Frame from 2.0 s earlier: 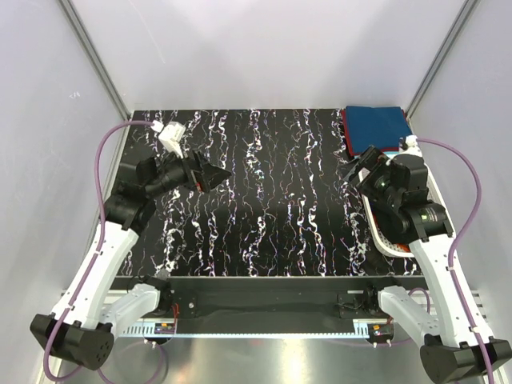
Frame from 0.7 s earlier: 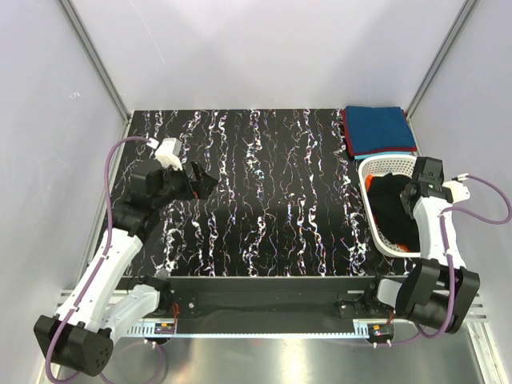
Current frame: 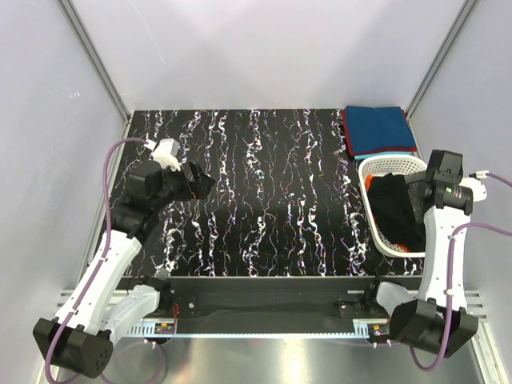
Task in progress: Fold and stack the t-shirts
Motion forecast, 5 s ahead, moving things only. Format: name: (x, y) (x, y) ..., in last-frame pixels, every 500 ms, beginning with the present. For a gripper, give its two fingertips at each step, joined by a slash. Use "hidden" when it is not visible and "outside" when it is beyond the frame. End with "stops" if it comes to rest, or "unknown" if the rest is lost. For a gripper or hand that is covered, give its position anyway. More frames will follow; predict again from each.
black t-shirt with blue star: (398, 210) (397, 209) (403, 190) (366, 143) (258, 190) (258, 189) (258, 189) (260, 184) (250, 162) (258, 174) (264, 179)
robot's left gripper: (189, 180)/(214, 180) (187, 179)/(212, 180) (188, 180)/(212, 181) (181, 182)/(206, 178) (168, 191)/(194, 183) (209, 203)/(229, 195) (225, 208)/(235, 204) (232, 190)/(232, 190) (194, 130)/(194, 130) (191, 156)/(191, 156) (179, 147)/(179, 147)
robot's right gripper: (411, 185)/(418, 211) (395, 209)/(400, 234) (423, 174)/(423, 174) (363, 80)/(363, 80) (270, 154)/(281, 160) (301, 189)/(314, 194) (288, 193)/(299, 197) (288, 199)/(288, 199) (328, 146)/(328, 146) (333, 164)/(333, 164) (329, 166)/(329, 166)

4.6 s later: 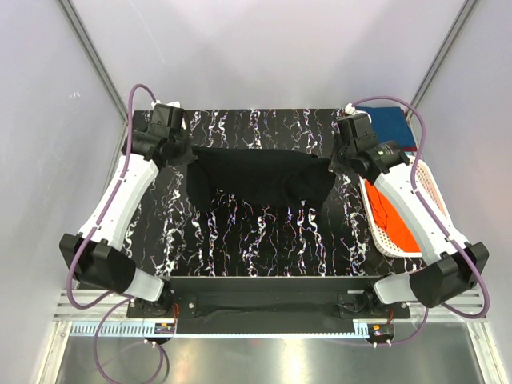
black t-shirt with blue star: (260, 176) (264, 179) (269, 182) (274, 186) (273, 185) (272, 185) (272, 186) (268, 190) (253, 199) (248, 201) (246, 197)
robot's left gripper: (189, 159)/(189, 159) (184, 146)/(184, 146) (227, 160)/(239, 162) (267, 219)/(278, 221) (268, 248)/(282, 247) (272, 251)/(282, 249) (276, 246)/(276, 246) (212, 191)/(212, 191) (183, 191)/(183, 191) (184, 177)/(184, 177) (182, 151)/(182, 151)
robot's right gripper: (333, 166)/(333, 166) (326, 166)/(326, 166) (321, 182)/(321, 182) (324, 186)/(324, 186) (324, 190)/(324, 190) (325, 191)/(325, 191) (326, 194)/(326, 194) (330, 200)/(333, 200) (308, 206)/(319, 212) (286, 237)/(296, 240) (287, 227)/(298, 228)

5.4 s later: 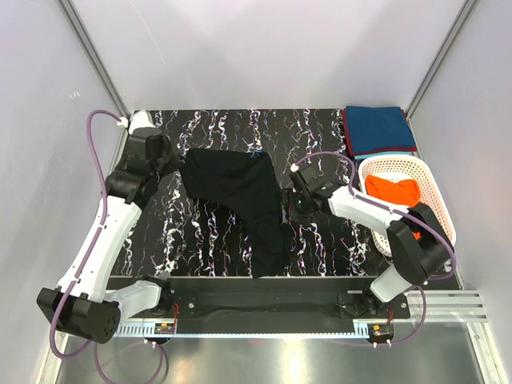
black t-shirt with blue star: (242, 196) (242, 194) (246, 147) (250, 165) (253, 181) (254, 188) stops
robot's left gripper: (176, 155)/(176, 155) (177, 154)/(177, 154) (146, 103)/(146, 103) (174, 188)/(174, 188) (166, 186)/(166, 186) stops
robot's right gripper: (281, 223)/(296, 223) (289, 219)/(289, 219) (318, 131)/(318, 131) (311, 191)/(320, 192) (325, 203)/(330, 206) (334, 212)/(336, 214) (336, 217)/(340, 220) (335, 212)/(340, 216) (335, 210)/(339, 214) (336, 209)/(336, 209) (338, 206)/(341, 208)

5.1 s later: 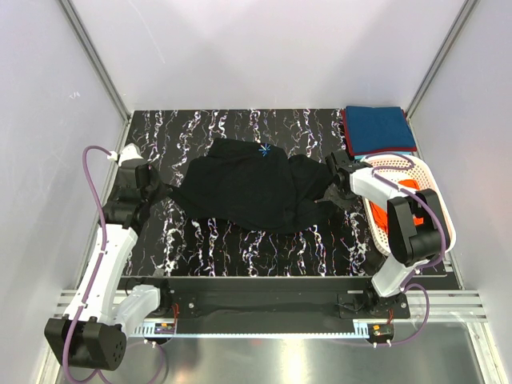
black t-shirt with blue star: (254, 188) (254, 188) (254, 188) (260, 170) (256, 192) (250, 171) (203, 123) (217, 175) (241, 203) (225, 133) (231, 121)
robot's left gripper: (164, 185)/(164, 185) (164, 185)/(164, 185) (164, 185)/(164, 185) (155, 150)/(155, 150) (119, 150)/(119, 150) (138, 94)/(138, 94) (50, 49)/(50, 49) (47, 132)/(47, 132) (88, 77)/(88, 77) (104, 52)/(104, 52) (105, 115)/(105, 115)
robot's right gripper: (338, 206)/(341, 208) (334, 205)/(339, 209) (336, 205)/(336, 205) (363, 149)/(363, 149) (407, 153)/(407, 153) (336, 83)/(336, 83) (367, 34)/(367, 34) (412, 115)/(412, 115) (355, 77)/(355, 77) (345, 45)/(345, 45) (359, 92)/(359, 92)

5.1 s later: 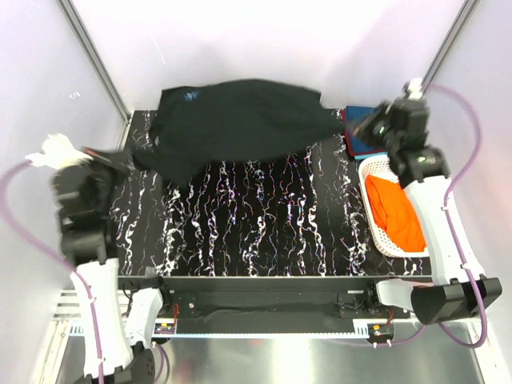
black t-shirt with blue star: (236, 126) (237, 167) (239, 194) (239, 191) (239, 189) stops
robot's left gripper: (128, 149)/(128, 149) (142, 214)/(142, 214) (139, 219)/(139, 219) (145, 199)/(145, 199) (150, 180)/(150, 180) (164, 173)/(164, 173) (159, 170)/(159, 170) (161, 170)/(161, 170) (160, 172)/(160, 172) (157, 164)/(171, 158) (142, 215)/(150, 205)
robot's right gripper: (349, 126)/(349, 126) (335, 200)/(335, 200) (335, 213)/(335, 213) (339, 212)/(339, 212) (342, 209)/(342, 209) (343, 207)/(343, 207) (347, 208)/(347, 208) (348, 208)/(348, 208) (346, 203)/(346, 203) (327, 190)/(336, 193) (245, 174)/(253, 173)

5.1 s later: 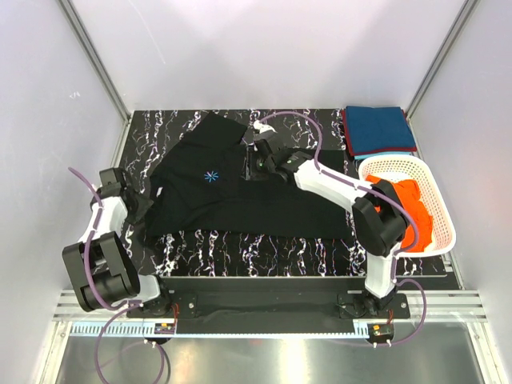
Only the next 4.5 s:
robot's left gripper: (144, 218)/(151, 208) (150, 219)/(152, 217) (147, 216)/(147, 216) (137, 214)/(143, 204) (150, 243)/(154, 230) (158, 242)/(158, 240) (150, 227)/(150, 226) (125, 199)/(130, 190) (145, 192)/(147, 188) (150, 206)/(151, 203)
robot's right gripper: (243, 174)/(251, 174) (269, 216)/(276, 216) (288, 228)/(295, 228) (293, 231)/(301, 232) (294, 229)/(302, 229) (296, 229)/(304, 229) (304, 236)/(312, 237) (272, 191)/(282, 190) (192, 187)/(201, 183) (182, 203)/(190, 197)

